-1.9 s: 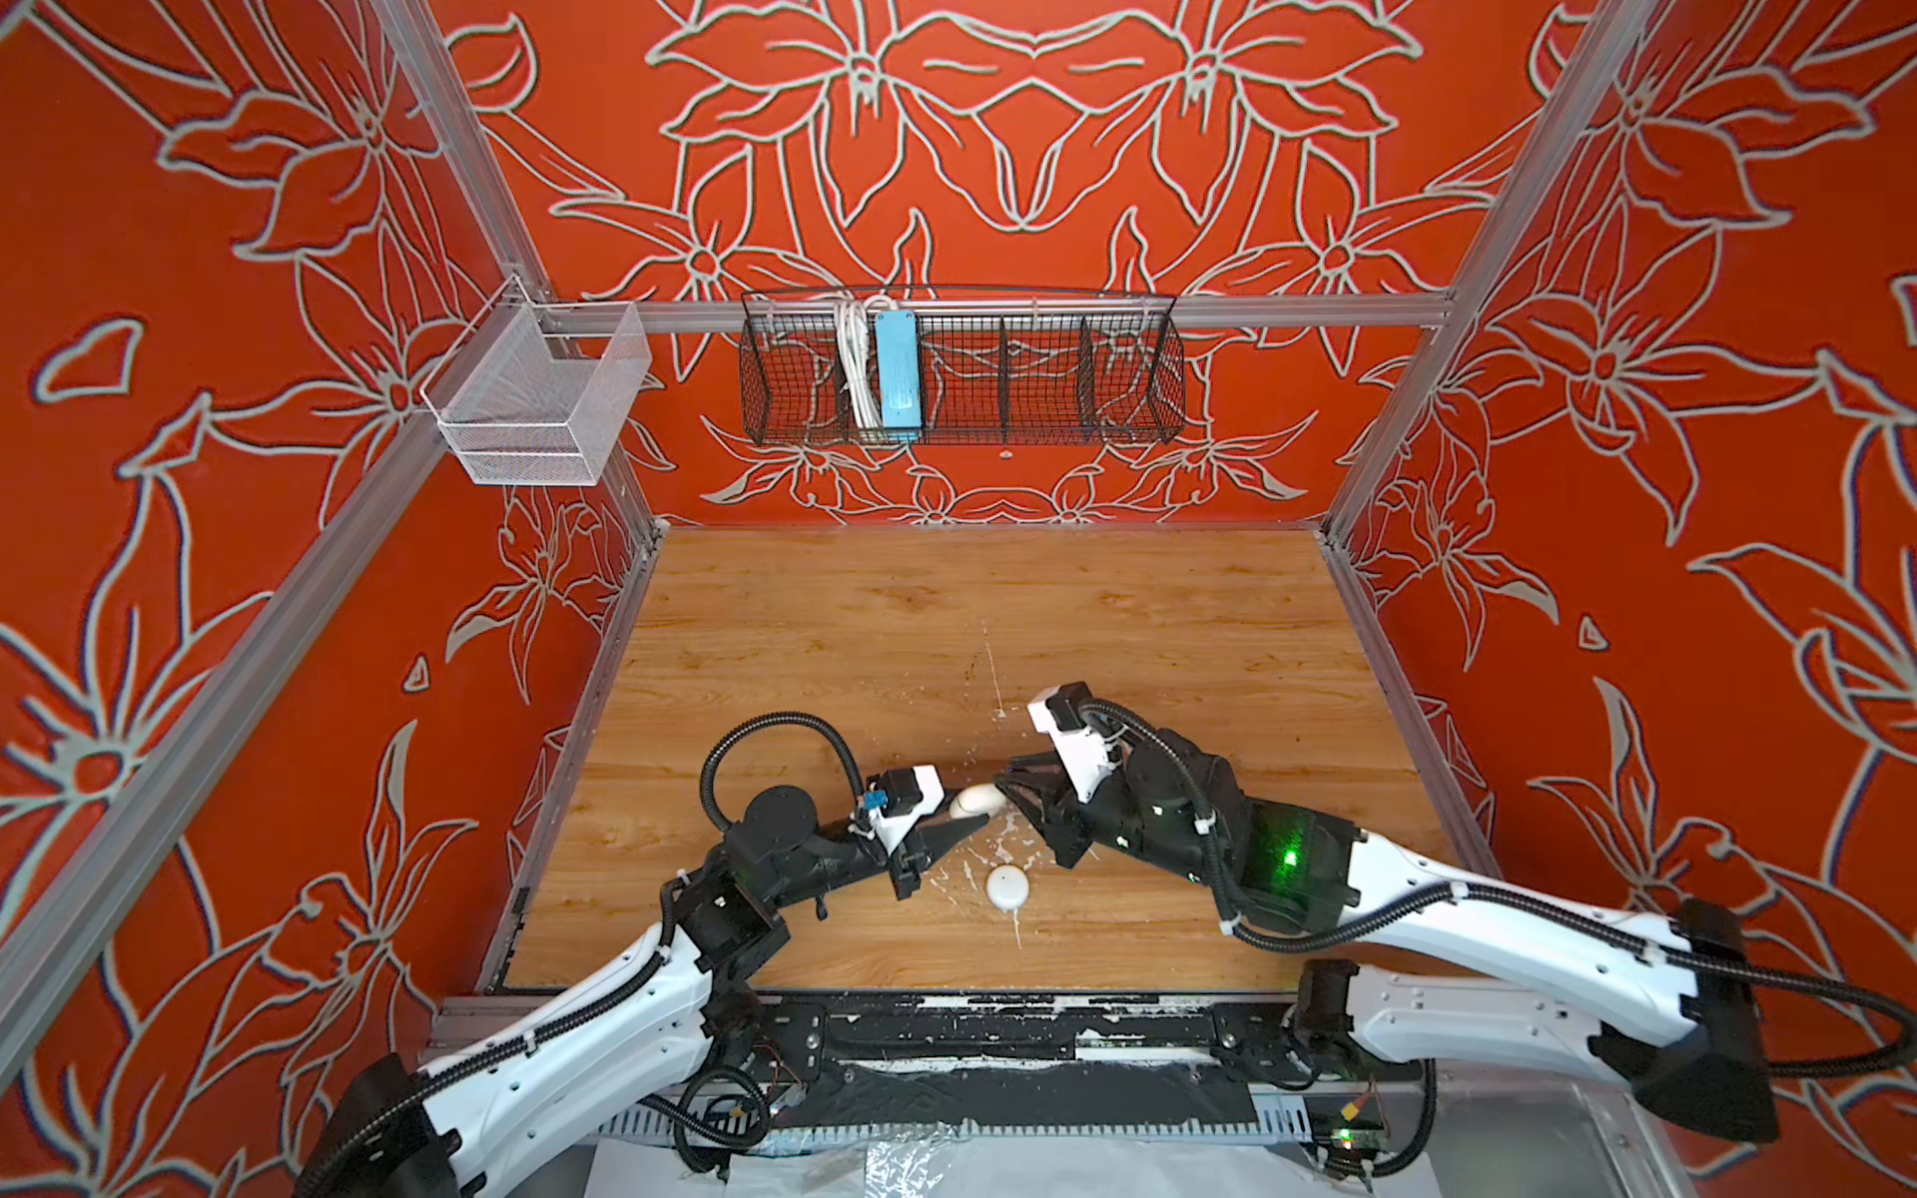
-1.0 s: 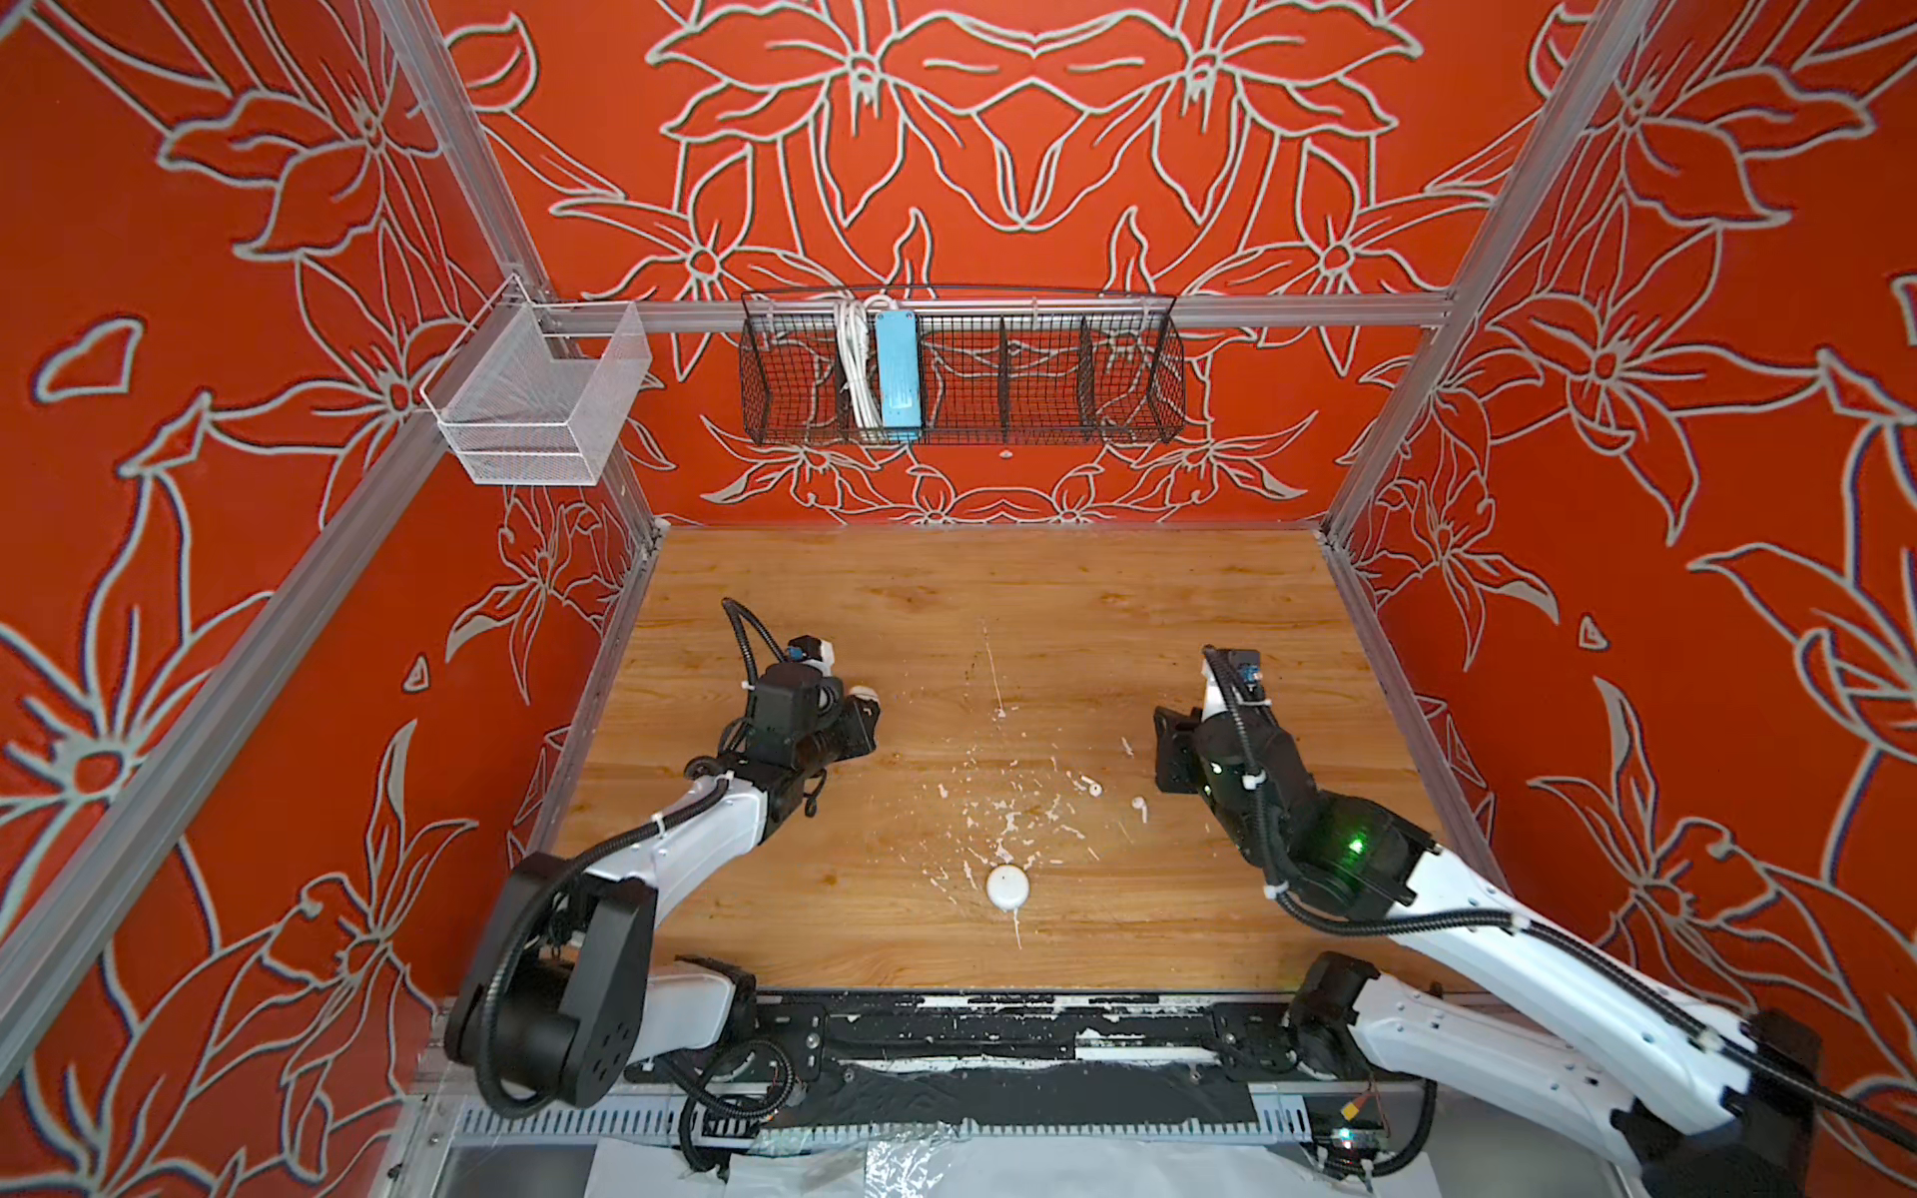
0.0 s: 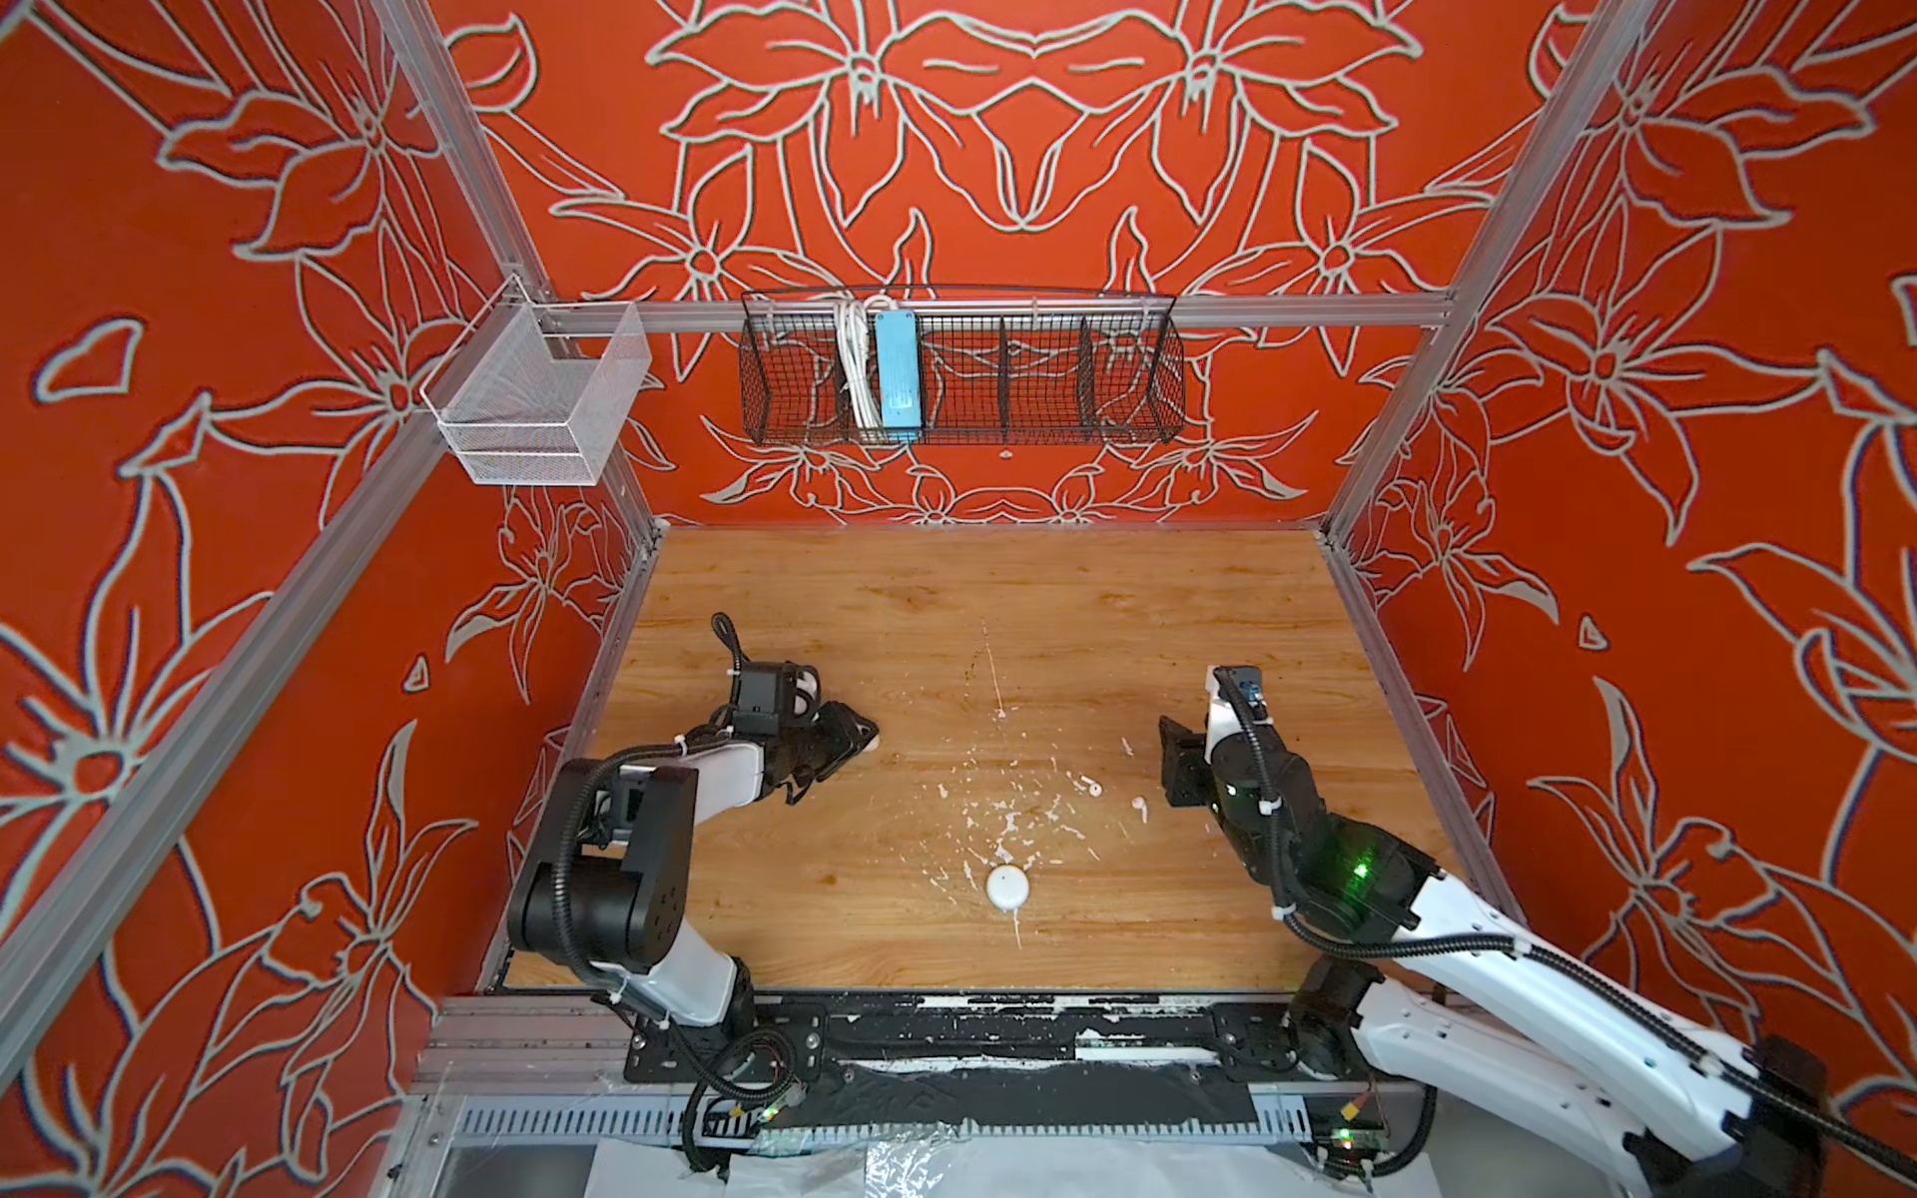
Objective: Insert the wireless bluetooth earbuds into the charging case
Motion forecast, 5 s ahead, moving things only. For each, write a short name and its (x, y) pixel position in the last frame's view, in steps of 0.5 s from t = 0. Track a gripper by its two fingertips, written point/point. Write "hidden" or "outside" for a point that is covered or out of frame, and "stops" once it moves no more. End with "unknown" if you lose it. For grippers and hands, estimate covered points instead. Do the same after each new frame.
round white charging case: (1006, 887) (1006, 887) (1006, 887) hidden hidden hidden hidden hidden (1000, 841) (1014, 836) (1015, 839)
left gripper: (875, 734)/(854, 716) (867, 724)/(835, 706) (860, 770)/(824, 752) (842, 836)/(851, 785) (842, 839)/(851, 788) (839, 839)/(851, 788) (839, 839)/(851, 788) (849, 844)/(864, 790) (915, 816)/(927, 794) (953, 810)/(963, 794) (979, 834)/(982, 815)
right gripper: (1162, 719)/(1192, 728) (1080, 799)/(1115, 795) (1012, 869)/(1045, 860) (977, 890)/(1030, 887) (982, 893)/(1030, 890) (985, 890)/(1028, 890) (986, 890)/(1027, 890) (986, 884)/(1027, 884) (982, 854)/(1018, 832) (996, 859)/(1029, 814) (997, 864)/(1029, 816)

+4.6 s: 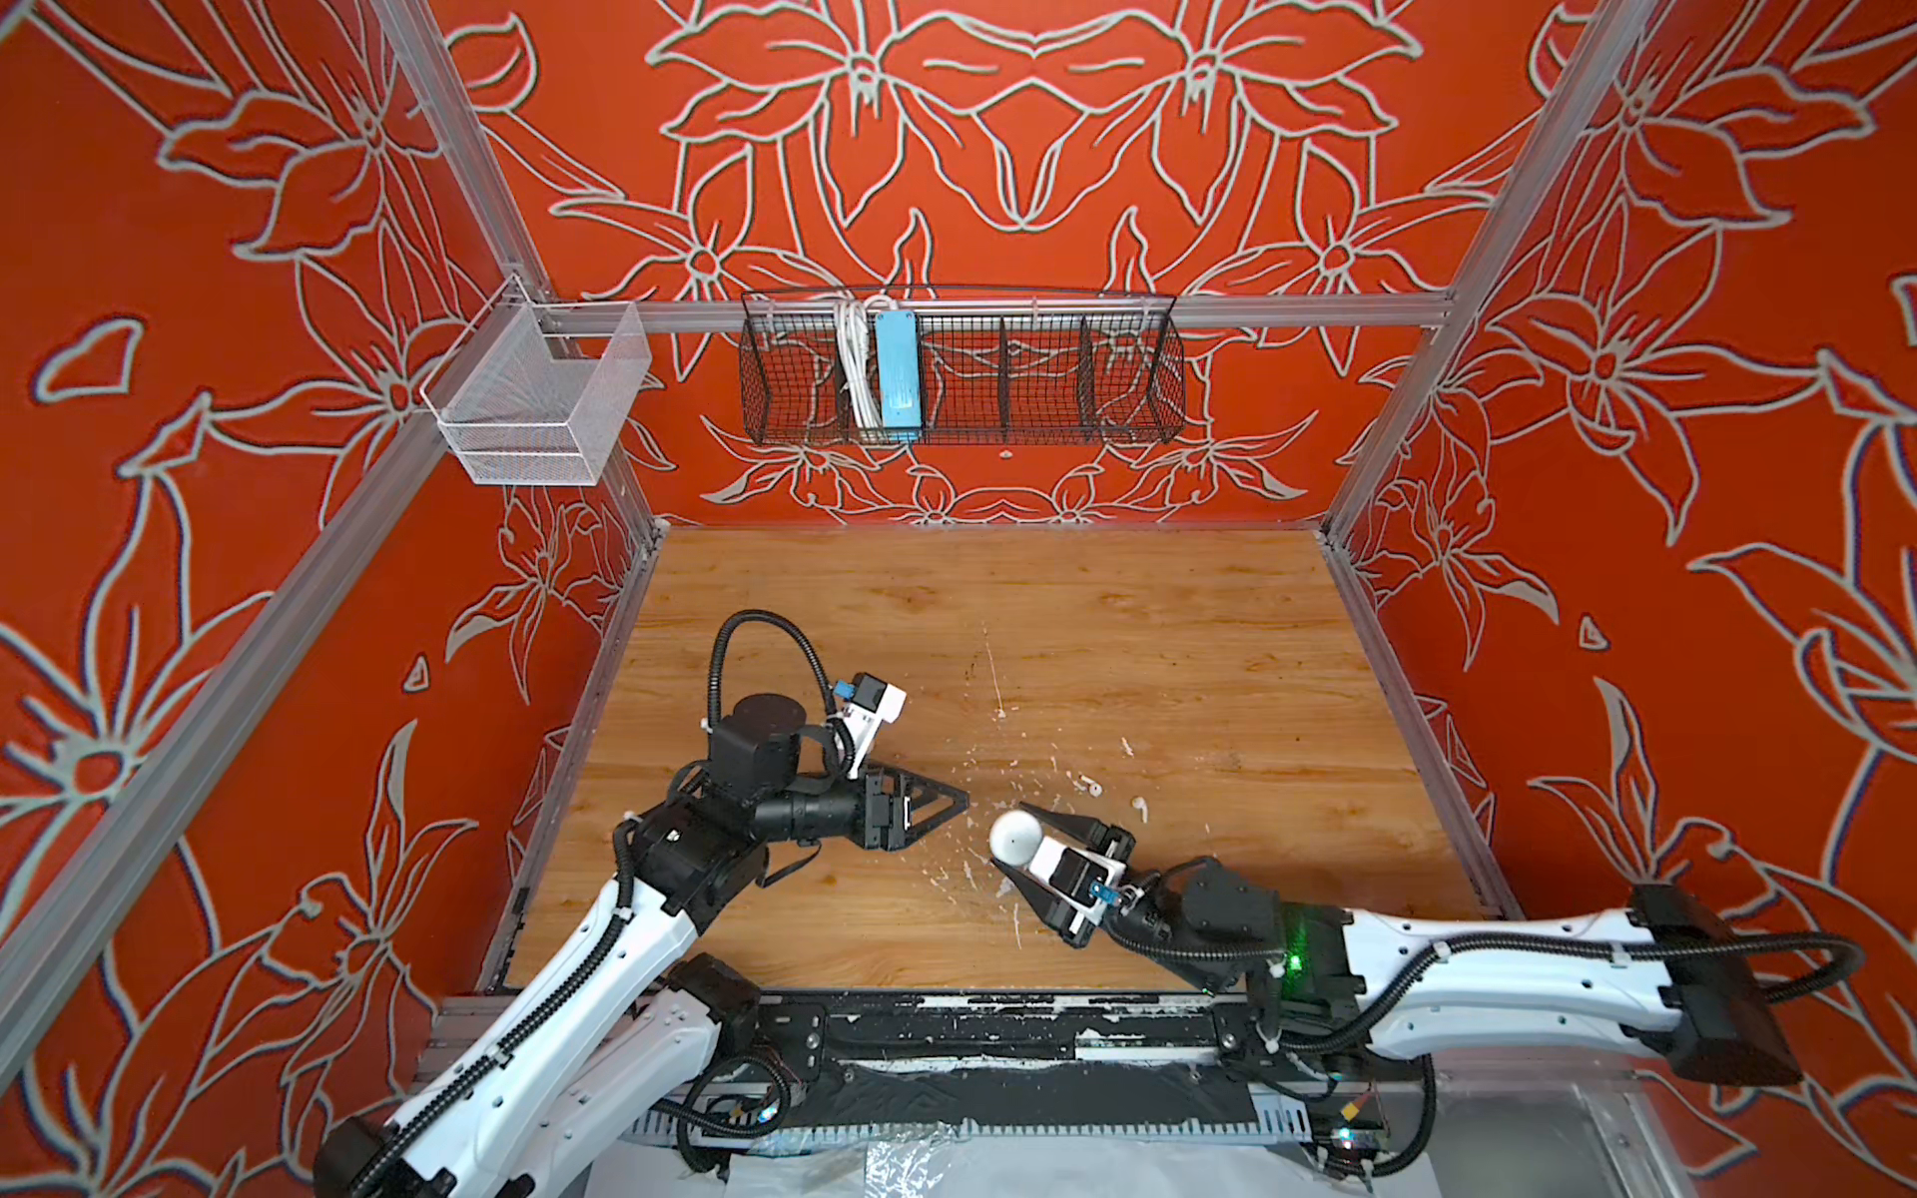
round white charging case: (1015, 836) (1015, 839) (1011, 838) (998, 829) (995, 820) (995, 818) (983, 793) (976, 798) (992, 827) (995, 851) (1000, 852)
left gripper: (958, 809)/(968, 794) (982, 837)/(984, 819) (997, 855)/(992, 832) (997, 852)/(984, 821) (993, 842)/(980, 815) (991, 839)/(979, 815) (984, 812)/(968, 791) (979, 816)/(962, 797) (995, 845)/(986, 820) (995, 866)/(986, 839) (999, 872)/(991, 842)
right gripper: (997, 860)/(1030, 812) (997, 865)/(1029, 817) (994, 865)/(1022, 818) (982, 856)/(1007, 808) (979, 849)/(1003, 799) (979, 848)/(1003, 794) (1014, 840)/(1058, 767) (1034, 823)/(1096, 741) (1018, 844)/(1055, 769) (1012, 863)/(1038, 786) (1014, 857)/(1039, 786)

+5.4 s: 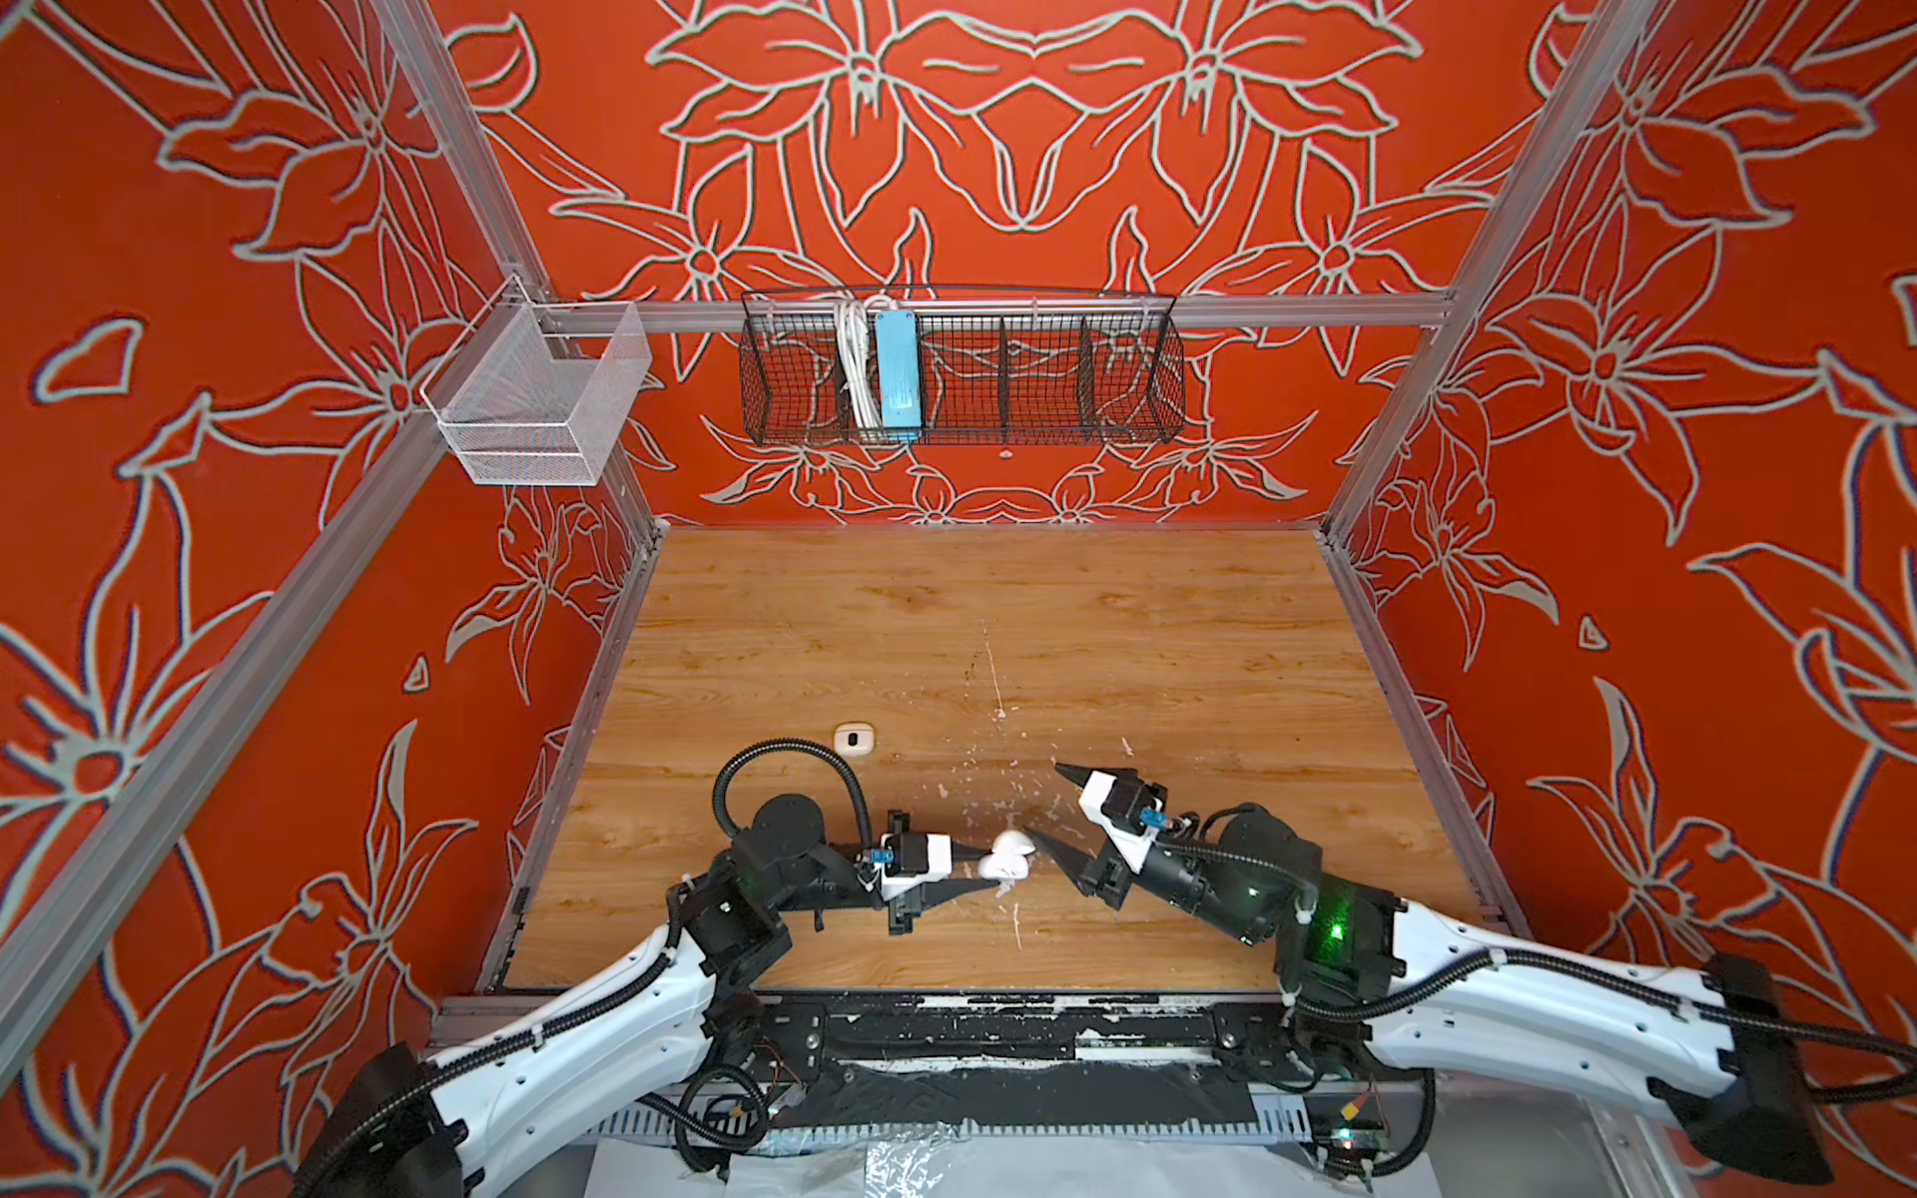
round white charging case: (1006, 857) (977, 828) (973, 835) (973, 845) (973, 848) (973, 848) (973, 848) (969, 840) (948, 812) (934, 799) (921, 794)
left gripper: (1003, 881)/(997, 851) (980, 854)/(968, 829) (975, 862)/(964, 836) (973, 872)/(964, 845) (973, 875)/(964, 848) (973, 875)/(964, 848) (973, 875)/(964, 848) (970, 866)/(959, 840) (954, 837)/(938, 816) (940, 826)/(923, 806) (927, 821)/(909, 801)
right gripper: (1027, 833)/(1054, 767) (1064, 761)/(1118, 746) (1102, 783)/(1141, 774) (1127, 810)/(1152, 801) (1120, 814)/(1149, 806) (1122, 812)/(1146, 806) (1126, 803)/(1140, 797) (1110, 772)/(1122, 767) (1044, 758)/(1060, 753) (986, 773)/(1002, 763) (951, 778)/(966, 766)

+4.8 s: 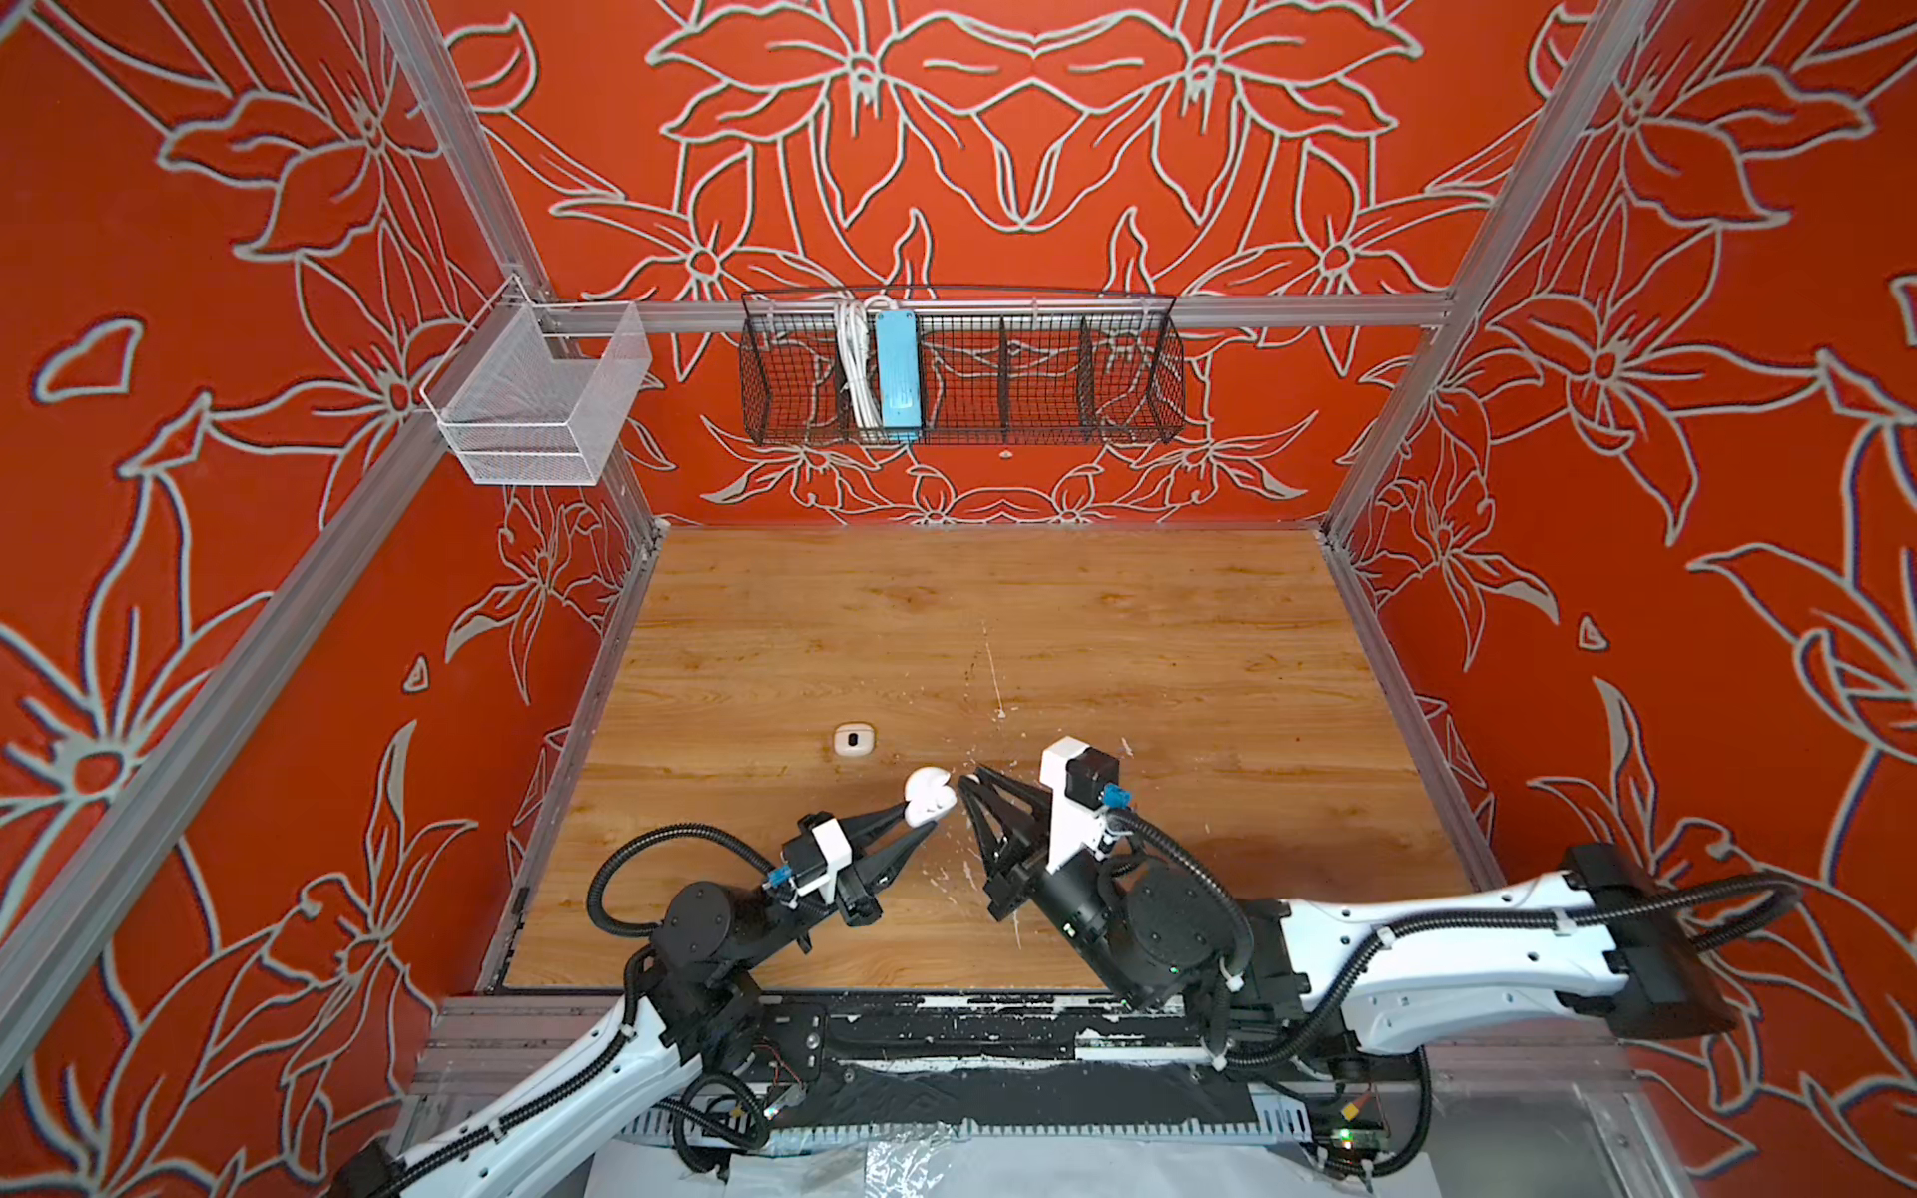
white earbud: (962, 776) (944, 770) (936, 775) (927, 781) (923, 790) (922, 800) stops
right gripper: (958, 782)/(973, 770) (938, 779)/(955, 764) (929, 784)/(946, 769) (921, 790)/(937, 775) (918, 799)/(932, 784) (919, 808)/(934, 793) (914, 806)/(929, 791) (917, 809)/(931, 794) (920, 809)/(935, 794) (920, 818)/(933, 801) (916, 840)/(937, 811)

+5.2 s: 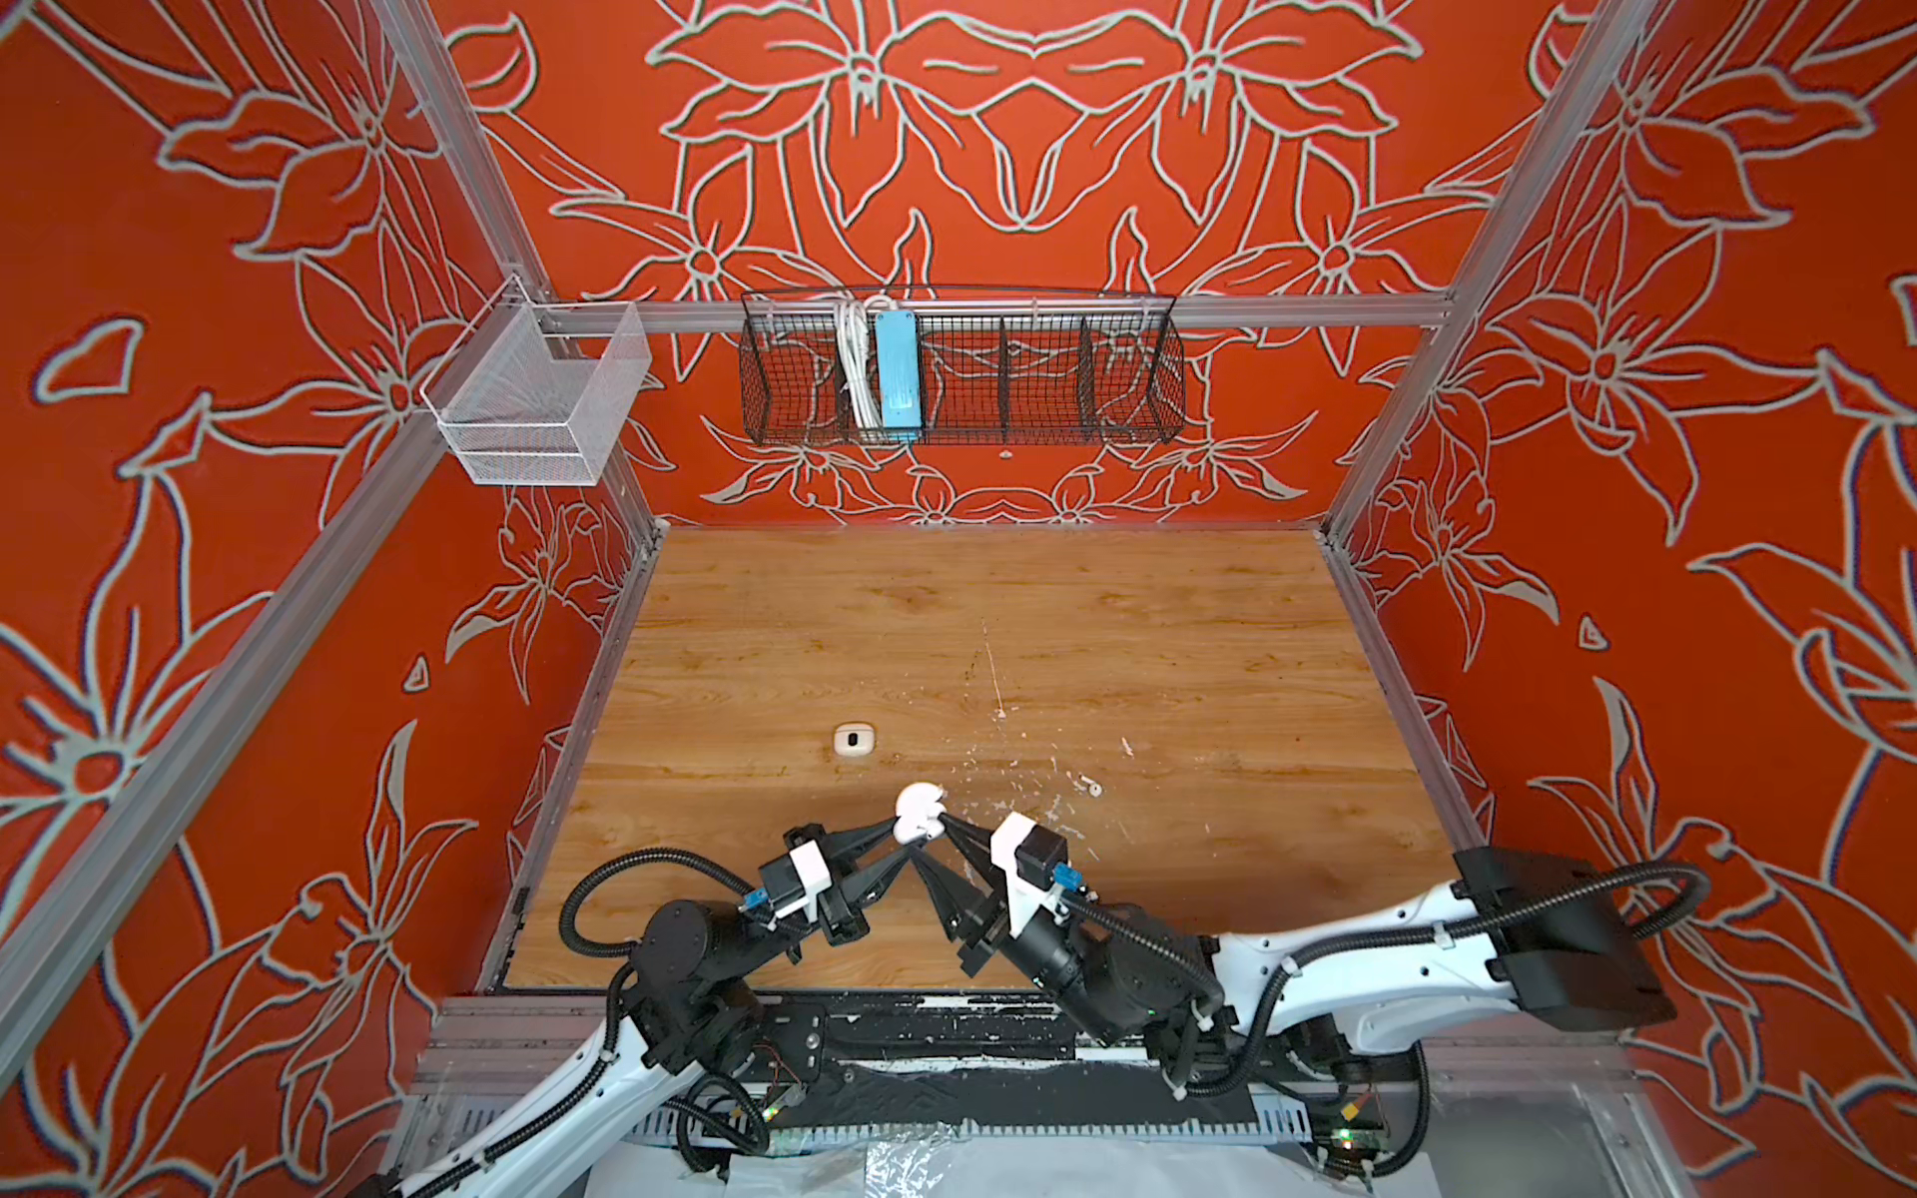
right gripper: (914, 851)/(940, 815) (929, 851)/(970, 803) (947, 842)/(982, 803) (938, 837)/(974, 798) (944, 825)/(978, 791) (1014, 757)/(1051, 741) (1064, 748)/(1099, 739) (1072, 791)/(1102, 779) stops

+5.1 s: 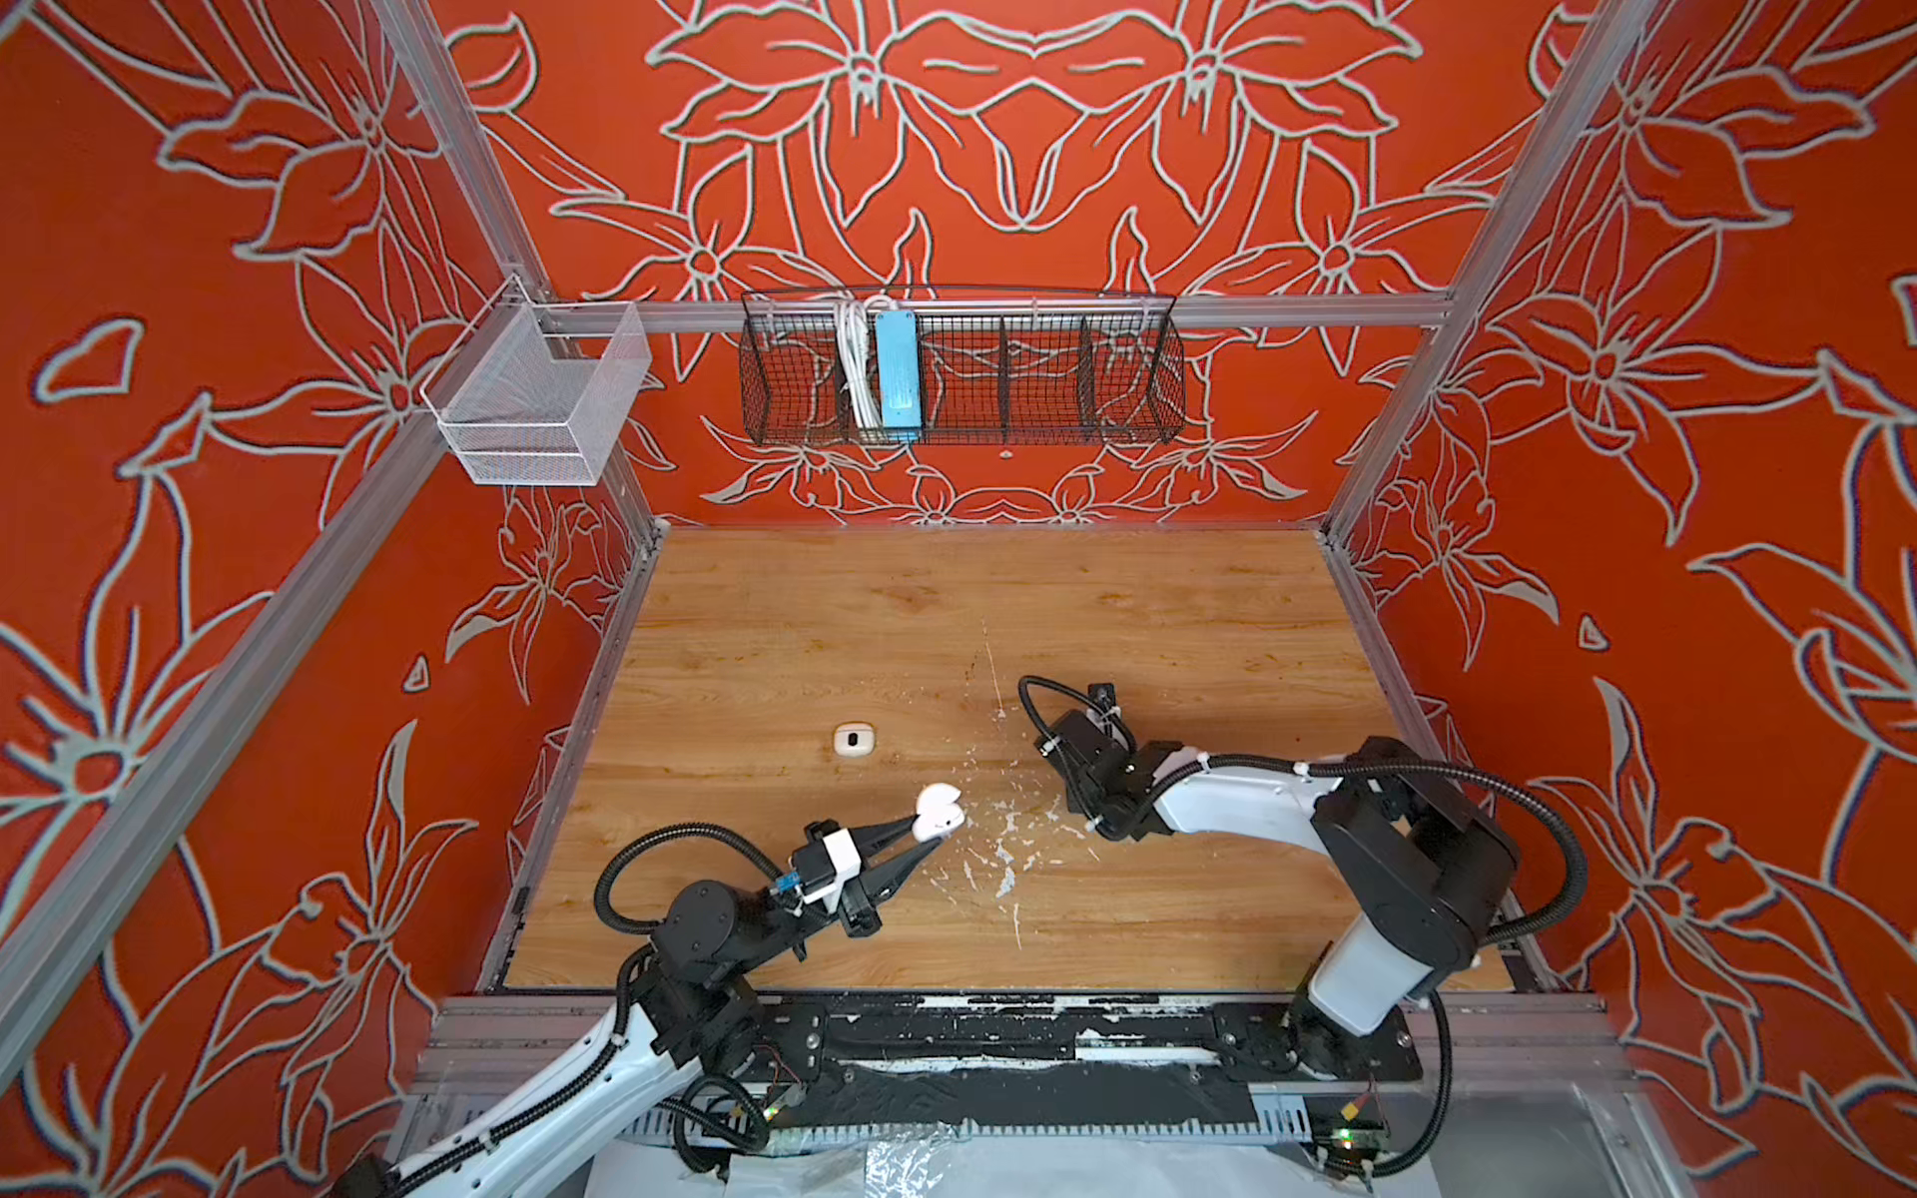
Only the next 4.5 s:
right gripper: (1063, 779)/(1093, 770) (1066, 770)/(1096, 761) (1071, 786)/(1097, 769) (1074, 800)/(1099, 777) (1087, 794)/(1108, 776) (1093, 794)/(1117, 779) (1117, 803)/(1135, 788) (1111, 809)/(1129, 794) stops

